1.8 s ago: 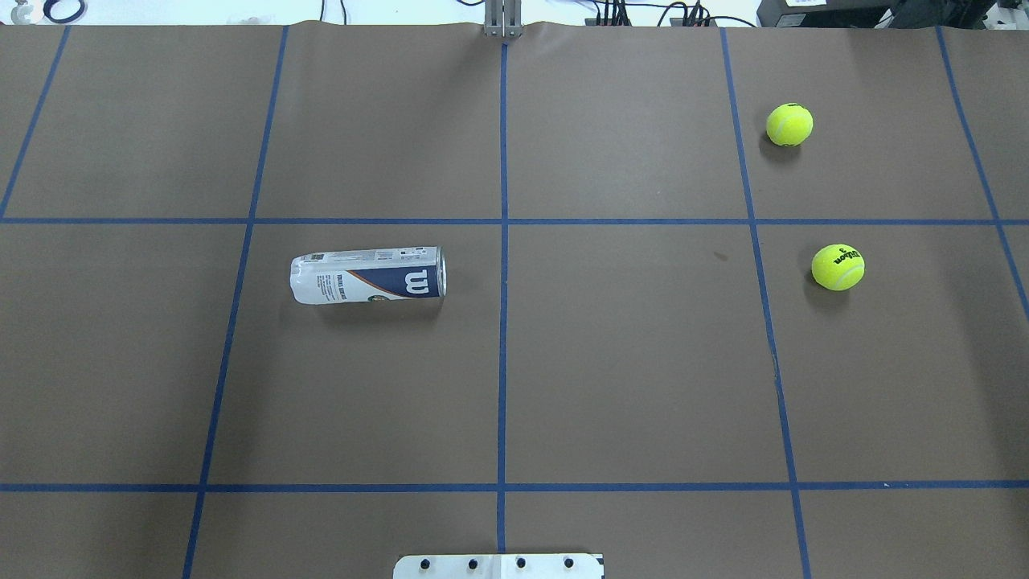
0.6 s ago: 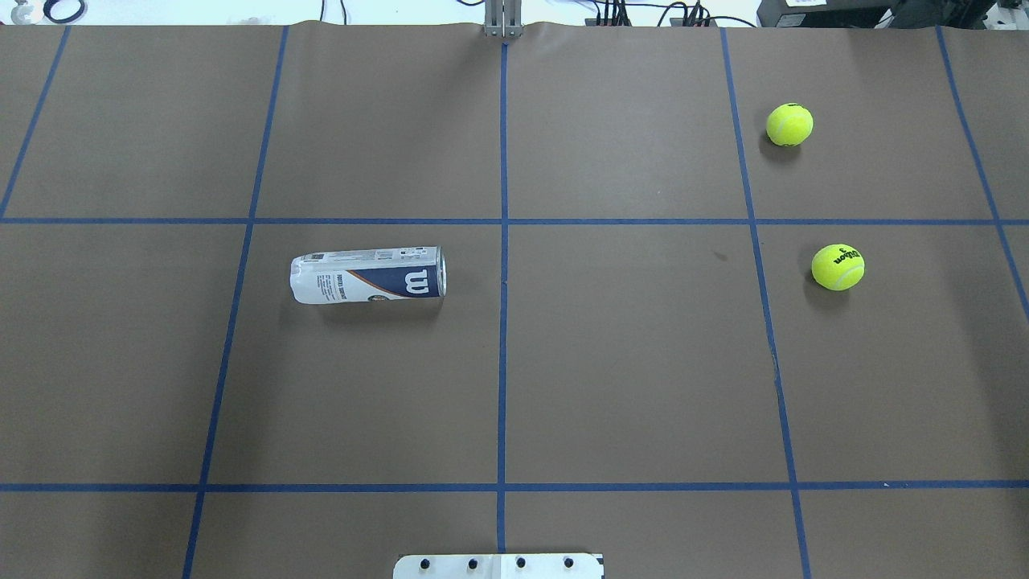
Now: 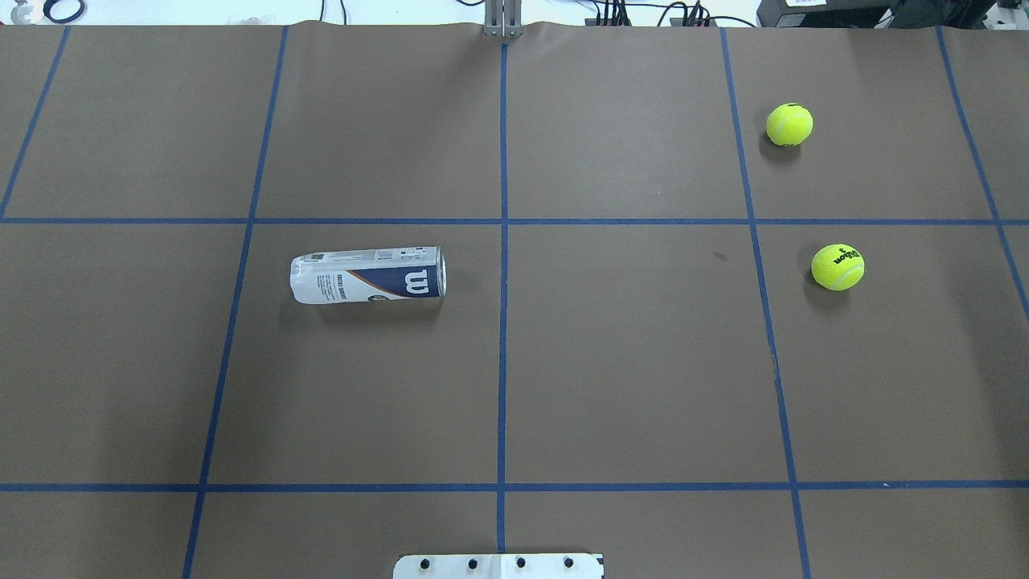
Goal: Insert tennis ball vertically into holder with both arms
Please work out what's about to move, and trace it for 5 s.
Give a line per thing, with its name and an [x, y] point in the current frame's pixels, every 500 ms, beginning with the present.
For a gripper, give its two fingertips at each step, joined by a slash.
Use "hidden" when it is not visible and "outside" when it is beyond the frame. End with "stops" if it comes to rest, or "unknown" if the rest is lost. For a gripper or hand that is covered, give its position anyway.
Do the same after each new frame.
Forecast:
robot's left gripper: outside outside outside [48, 50]/[82, 102] [242, 104]/[261, 161] [308, 141]/[319, 202] [350, 160]/[358, 223] [391, 218]/[397, 281] [421, 214]/[425, 275] [422, 216]/[425, 275] [426, 231]/[429, 288]

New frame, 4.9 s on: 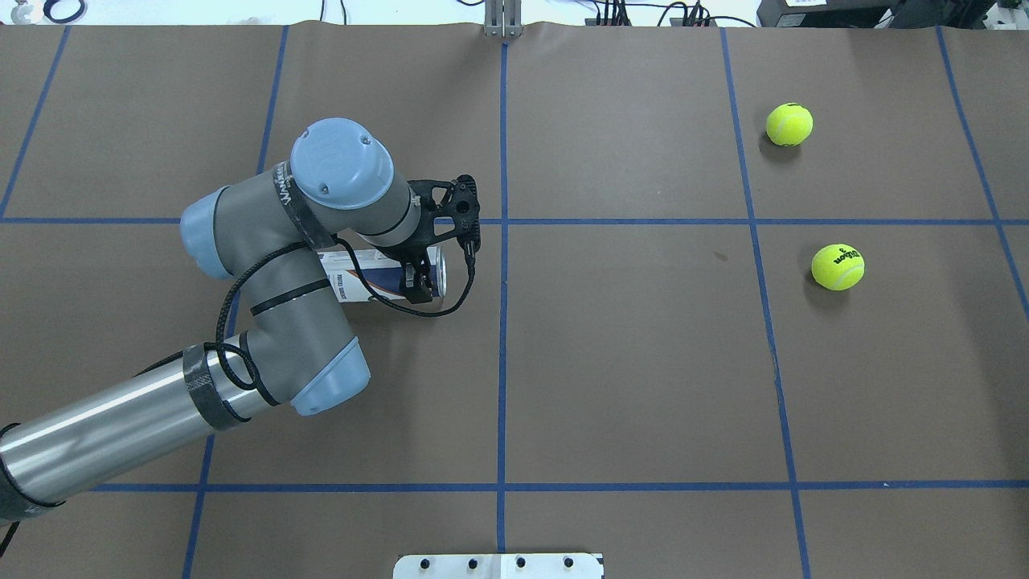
white and blue tennis ball can: [368, 275] [368, 275] [369, 276] [369, 276] [371, 276] [373, 275] [376, 272] [395, 260] [414, 248] [461, 240] [515, 234]
robot's left gripper: [426, 229]/[428, 287] [427, 238]/[429, 295] [427, 243]/[430, 299] [433, 251]/[435, 307] [435, 253]/[438, 308] [435, 253]/[438, 308] [440, 256]/[442, 303] [451, 239]/[453, 286] [475, 209]/[479, 261] [531, 191]/[540, 249] [571, 185]/[579, 246]

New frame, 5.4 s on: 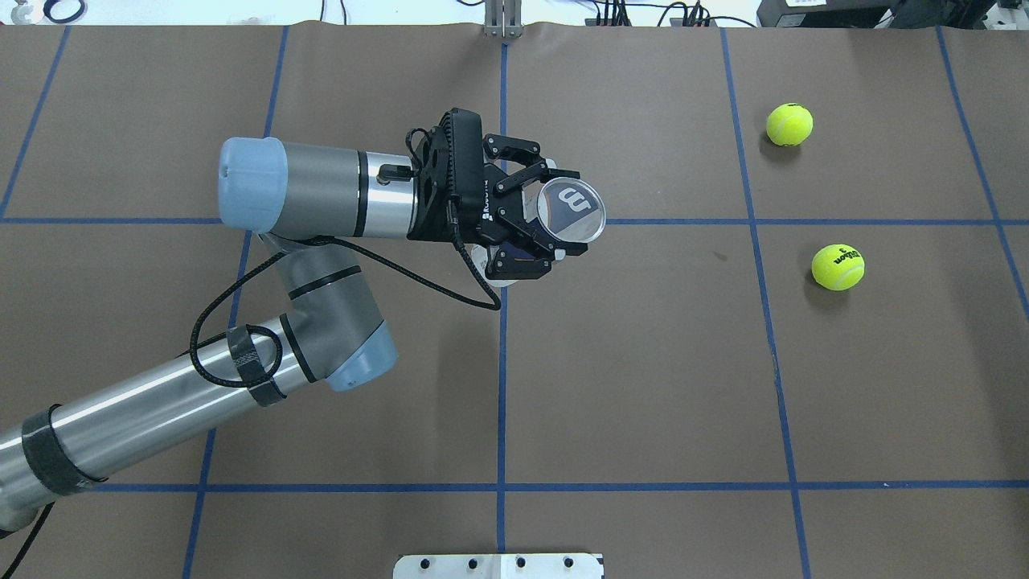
white and blue tennis ball can: [540, 230] [545, 251] [548, 268] [539, 266] [522, 252] [516, 249] [514, 253] [509, 263] [509, 277] [508, 285] [507, 286]
robot's left gripper: [576, 184]/[583, 247] [572, 203]/[580, 262] [569, 209]/[585, 261] [548, 208]/[566, 257] [526, 190]/[545, 240] [522, 189]/[540, 240] [523, 196]/[541, 246] [513, 206]/[529, 257] [519, 225]/[536, 281] [519, 228]/[536, 288] [506, 234]/[523, 296]
robot's right gripper: outside outside outside outside outside outside [929, 223]/[994, 227] [901, 221]/[965, 223] stops

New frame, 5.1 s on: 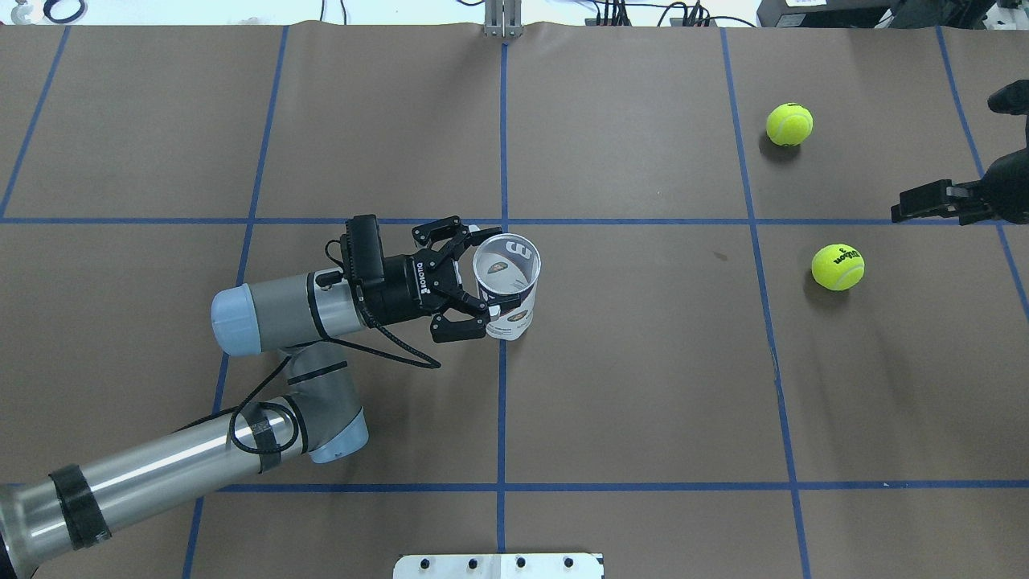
yellow tennis ball with black logo: [838, 267] [838, 267] [838, 267] [838, 267] [838, 267] [838, 267] [833, 266] [828, 265] [752, 222] [653, 179] [571, 184]
robot's right gripper: [897, 217]/[960, 220] [897, 218]/[960, 220] [897, 218]/[960, 220] [881, 209]/[944, 211] [804, 226]/[865, 228] [801, 249]/[859, 248] [806, 262]/[863, 259] [802, 264]/[843, 261] [722, 216]/[767, 215] [622, 164]/[672, 174] [532, 160]/[588, 179]

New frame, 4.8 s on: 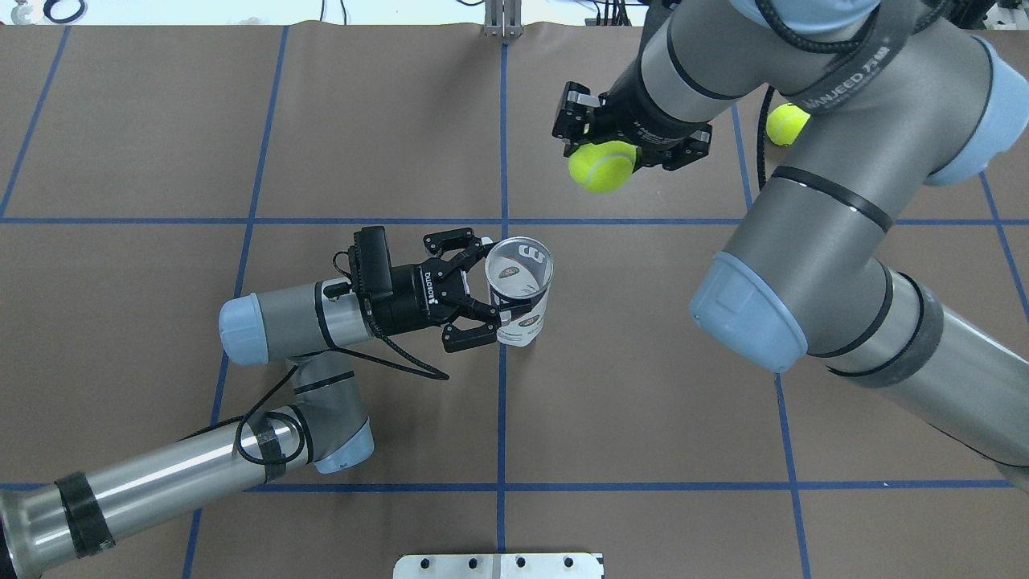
yellow tennis ball with black logo: [601, 162] [530, 214] [520, 237] [521, 266] [524, 299] [526, 325] stops
robot's right gripper: [570, 151]/[624, 166] [498, 194]/[555, 214] [495, 224]/[551, 240] [490, 236]/[549, 252] [480, 239]/[557, 258] [507, 199]/[587, 215] [684, 117]/[763, 114] [785, 62]/[845, 54] [803, 70]/[857, 61] [773, 98]/[824, 93] [773, 122]/[824, 117]

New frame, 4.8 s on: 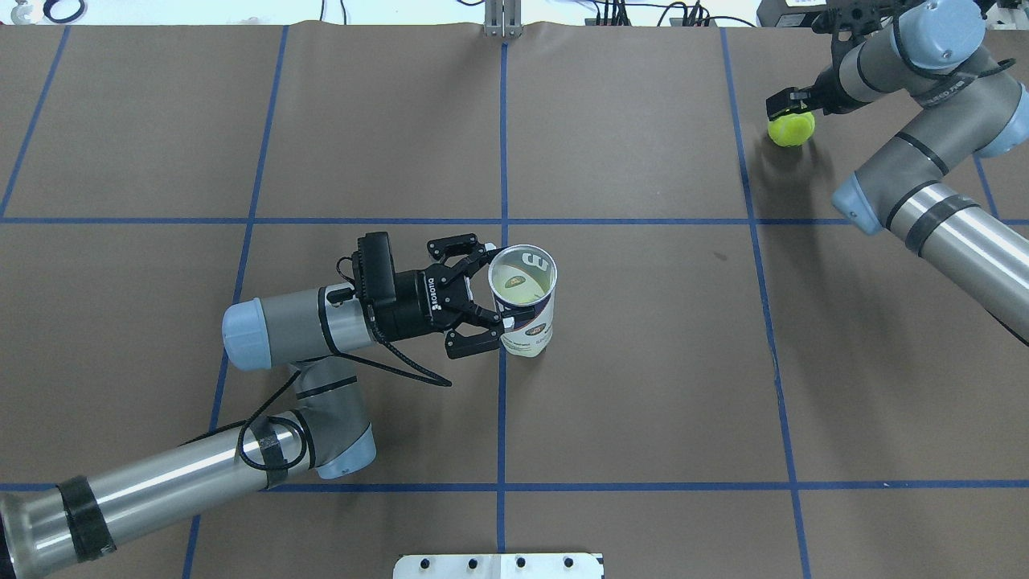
yellow tennis ball: [791, 124] [789, 123] [786, 121] [756, 98] [671, 125] [596, 181] [556, 237] [544, 256] [538, 267] [534, 285] [533, 306]
robot's right gripper: [774, 115]/[824, 109] [771, 126]/[821, 120] [768, 122]/[805, 118] [739, 91]/[778, 90] [655, 108]/[702, 121] [552, 178]/[606, 200] [524, 226]/[581, 248] [518, 230]/[576, 250] [505, 225]/[586, 252] stops

